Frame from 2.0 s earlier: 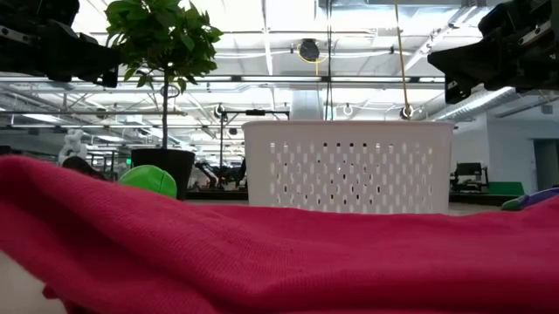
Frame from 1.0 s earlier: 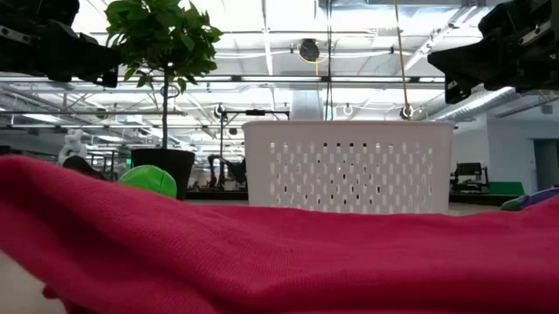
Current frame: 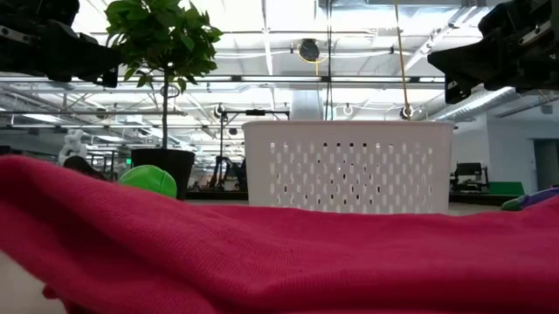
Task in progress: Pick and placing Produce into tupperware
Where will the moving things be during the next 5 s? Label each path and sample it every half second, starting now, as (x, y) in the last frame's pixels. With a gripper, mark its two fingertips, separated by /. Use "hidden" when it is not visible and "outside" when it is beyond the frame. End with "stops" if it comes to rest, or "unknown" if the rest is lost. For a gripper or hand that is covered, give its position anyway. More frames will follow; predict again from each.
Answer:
robot's left gripper: (123, 57)/(122, 57) (125, 41)/(124, 40) (128, 27)/(128, 26) (133, 45)/(132, 44) (133, 45)/(132, 44) (140, 47)/(140, 46) (144, 57)/(144, 56) (157, 49)/(156, 49) (161, 52)/(161, 51) (166, 38)/(165, 38) (186, 42)/(185, 41)

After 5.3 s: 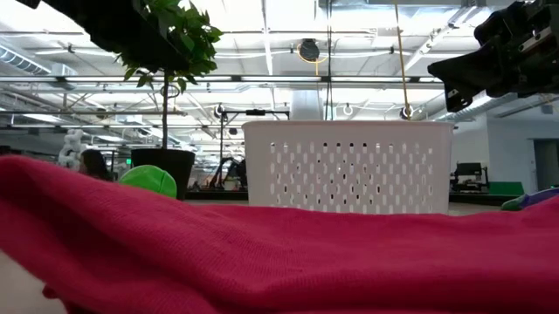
robot's left gripper: (192, 67)/(180, 57) (197, 63)/(174, 38) (190, 76)/(169, 52) (189, 130)/(152, 108) (182, 150)/(146, 133) (186, 160)/(147, 148) (181, 188)/(142, 184) (178, 203)/(136, 203) (186, 203)/(144, 210) (182, 218)/(138, 229) (177, 219)/(146, 227)

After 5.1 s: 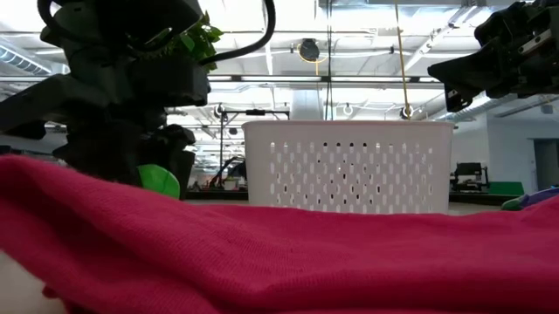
green plush fruit: (150, 189) (151, 174) (180, 107) (215, 80) (249, 67) (288, 73) (316, 97) (324, 119) (327, 135) (329, 152) (325, 168)
robot's left gripper: (177, 219)/(150, 225) (179, 204)/(149, 208) (204, 132)/(180, 127) (239, 86)/(224, 75) (267, 87)/(262, 75) (309, 83)/(306, 73) (335, 128)/(330, 127) (342, 128)/(332, 130) (337, 150)/(324, 151) (343, 166)/(336, 167) (343, 184)/(339, 187)

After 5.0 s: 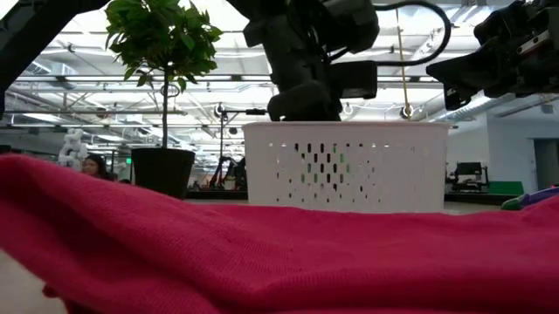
green plush fruit: (325, 168) (321, 173) (313, 179) (310, 182) (311, 184) (311, 187) (310, 190) stops
robot's left gripper: (343, 184)/(339, 187) (335, 188)/(329, 194) (319, 192)/(314, 197) (322, 193)/(316, 197) (323, 192)/(317, 196) (324, 192)/(316, 197) (330, 156)/(322, 155) (330, 128)/(328, 129) (325, 109)/(325, 109) outside outside

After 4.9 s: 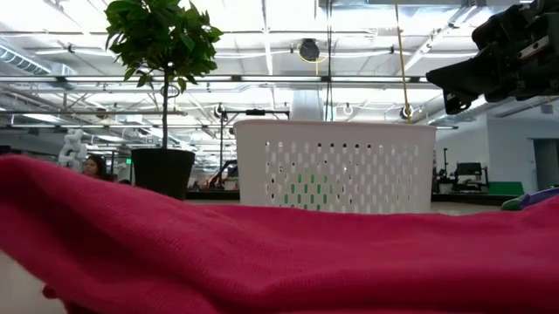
robot's left gripper: outside outside (176, 36)/(176, 36) (152, 67)/(152, 67) (152, 71)/(152, 71) stops
robot's right gripper: (429, 74)/(429, 74) (429, 73)/(429, 73) (429, 74)/(429, 74) (429, 74)/(429, 74) (431, 69)/(431, 69) (435, 57)/(435, 57) (445, 50)/(445, 50) (488, 55)/(488, 55) (527, 73)/(527, 73) (550, 85)/(550, 85) outside

